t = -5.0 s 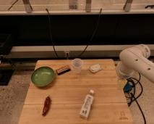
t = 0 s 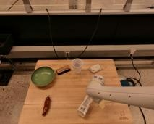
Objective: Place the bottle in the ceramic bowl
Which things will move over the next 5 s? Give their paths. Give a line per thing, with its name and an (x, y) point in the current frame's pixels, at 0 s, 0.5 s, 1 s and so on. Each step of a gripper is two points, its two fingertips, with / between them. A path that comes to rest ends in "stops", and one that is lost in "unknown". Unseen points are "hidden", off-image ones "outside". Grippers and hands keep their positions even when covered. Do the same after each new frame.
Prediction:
robot's right gripper: (102, 109)/(90, 95) (101, 110)/(89, 96) (100, 111)/(89, 97) (99, 109)/(90, 100) (96, 107)/(91, 101) (94, 103)/(93, 102) (95, 103)/(94, 102) (95, 100)/(94, 99) (95, 99)/(94, 98) (95, 97)/(94, 96) (95, 97)/(94, 95)

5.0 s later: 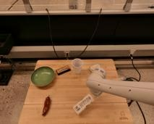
white-labelled plastic bottle: (84, 103) (81, 101) (78, 99) (75, 96) (72, 94) (69, 92) (66, 90) (63, 87) (59, 85) (56, 83) (53, 80)
robot's right gripper: (95, 97)/(94, 95) (93, 94)/(92, 93) (90, 92)/(90, 91) (88, 90)/(87, 89) (86, 87)/(85, 86) (81, 84)/(81, 83) (78, 82)/(77, 81) (74, 78)/(73, 78) (71, 76)/(70, 75) (66, 73)/(65, 73) (62, 72)/(61, 71)

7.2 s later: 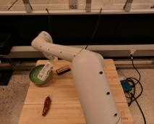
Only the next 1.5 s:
white-labelled plastic bottle: (46, 70) (45, 71) (44, 71) (40, 72)
robot's right gripper: (55, 63)/(54, 63) (56, 65)/(51, 62) (57, 67)/(46, 60) (56, 67)/(44, 61)

